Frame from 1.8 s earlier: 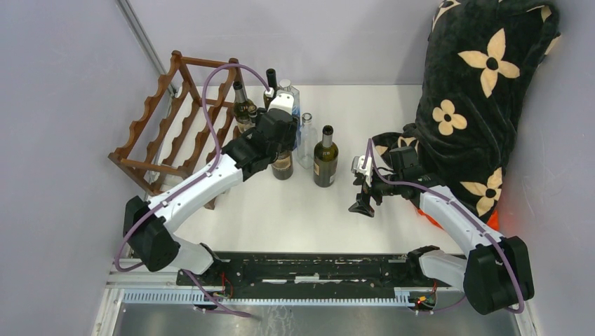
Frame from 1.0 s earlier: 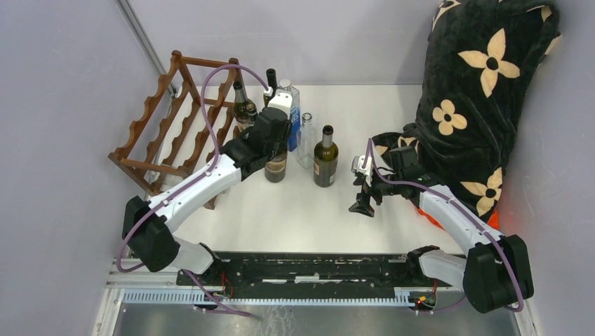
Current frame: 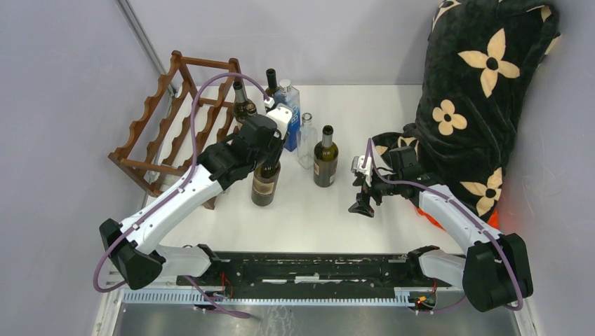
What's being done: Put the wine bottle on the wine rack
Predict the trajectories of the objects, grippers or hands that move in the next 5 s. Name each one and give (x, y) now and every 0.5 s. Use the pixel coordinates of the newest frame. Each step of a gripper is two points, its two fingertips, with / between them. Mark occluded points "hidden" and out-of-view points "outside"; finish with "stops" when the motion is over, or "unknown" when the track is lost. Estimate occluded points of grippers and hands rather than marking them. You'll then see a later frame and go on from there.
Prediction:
dark wine bottle with tan label: (267, 177) (262, 177) (258, 175) (254, 174) hidden hidden hidden hidden (246, 154) (239, 157) (229, 159)
robot's left gripper: (271, 146)/(279, 151) (271, 149)/(279, 154) (270, 148)/(278, 155) (271, 144)/(278, 151) (266, 142)/(272, 149) (266, 140)/(271, 148) (268, 142)/(272, 150) (267, 141)/(271, 149) (264, 145)/(267, 153) (258, 149)/(261, 157) (252, 151)/(255, 159)

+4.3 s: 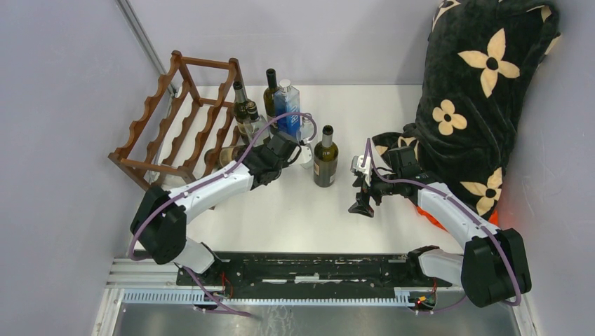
dark wine bottle with tan label: (243, 156) (232, 158) (225, 160) (223, 161) (221, 161) (215, 159) (207, 160) stops
robot's left gripper: (261, 148)/(264, 156) (254, 150)/(257, 158) (252, 152)/(255, 159) (250, 155)/(255, 164) (249, 161)/(256, 174) (240, 160)/(249, 174) (237, 160)/(251, 178) (233, 159)/(252, 178) (235, 155)/(256, 172) (237, 150)/(261, 166) (241, 140)/(267, 156)

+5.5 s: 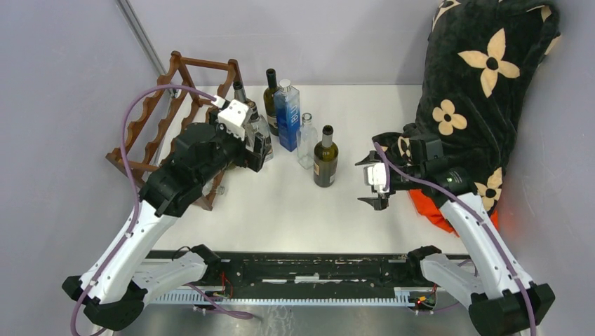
dark wine bottle with tan label: hidden (216, 160) (216, 160) (216, 160) (209, 160) (207, 160) (207, 160) (204, 160) stops
robot's left gripper: (242, 130)/(270, 145) (238, 112)/(268, 123) (228, 90)/(262, 96) (215, 87)/(251, 90) (216, 88)/(251, 90) (215, 86)/(251, 89) (219, 84)/(255, 87) (222, 82)/(257, 88) (228, 78)/(262, 86) stops
robot's right gripper: (358, 197)/(355, 165) (326, 194)/(321, 162) (279, 198)/(272, 168) (258, 181)/(256, 159) (250, 169)/(249, 155) (253, 166)/(252, 153) (254, 164)/(254, 156) (250, 167)/(250, 159) (240, 167)/(240, 159) stops

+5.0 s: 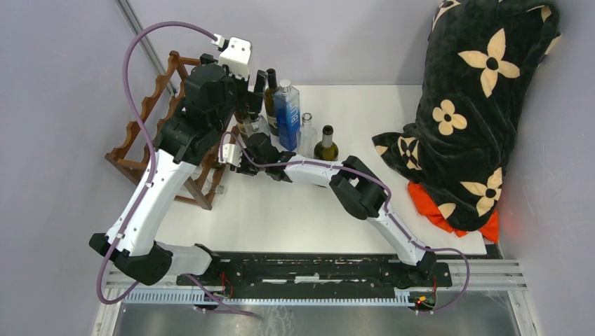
robot's left gripper: (226, 76)/(259, 86) (227, 77)/(260, 87) (229, 75)/(262, 85) (229, 72)/(262, 82) (231, 72)/(264, 82) (232, 72)/(265, 83) (226, 74)/(260, 83) (230, 79)/(263, 87) (233, 90)/(265, 95) (247, 103)/(275, 104) (251, 113)/(276, 111)
robot's right gripper: (239, 168)/(240, 160) (239, 169)/(239, 161) (238, 169)/(239, 161) (235, 171)/(236, 164) (233, 174)/(236, 163) (231, 182)/(235, 160) (229, 176)/(231, 151) (254, 205)/(245, 180) (294, 220)/(276, 196) (320, 196)/(305, 167) (340, 168)/(337, 135)

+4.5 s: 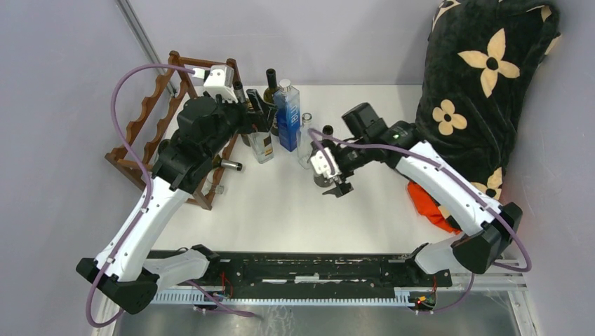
green wine bottle with dark label: (325, 159) (325, 159) (325, 159) (325, 159) (325, 159) (325, 159) (325, 159) (350, 147) (363, 107) (361, 95) (361, 96)
robot's left gripper: (248, 105)/(276, 105) (250, 113)/(276, 111) (249, 113)/(275, 111) (245, 120)/(270, 119) (244, 121)/(269, 120) (247, 120)/(271, 119) stops
robot's right gripper: (322, 193)/(308, 163) (342, 167)/(339, 134) (344, 162)/(354, 130) (341, 158)/(355, 130) (339, 156)/(351, 129) (324, 153)/(332, 131) (319, 141)/(322, 133) (343, 127)/(348, 120) (361, 82)/(366, 77) (360, 72)/(366, 67) (359, 73)/(371, 65)

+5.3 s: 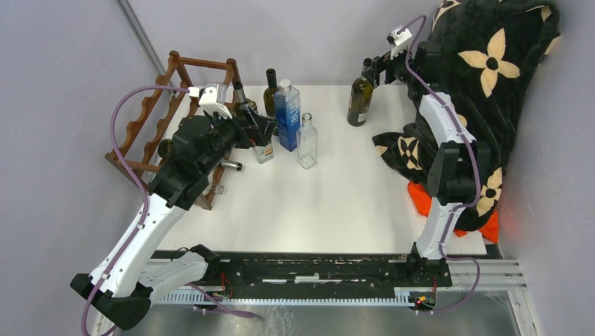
clear empty glass bottle: (307, 143) (307, 143) (307, 143) (307, 143) (307, 143) (308, 142) (328, 134) (360, 127) (367, 126) stops
robot's right gripper: (364, 72)/(383, 59) (389, 77)/(411, 54) (360, 128)/(370, 102) (337, 155)/(339, 127) (309, 146)/(317, 122) (298, 121)/(302, 113) (315, 114)/(319, 107) (357, 101)/(363, 95) (364, 101)/(370, 96) (363, 104)/(381, 87) (367, 95)/(382, 68)

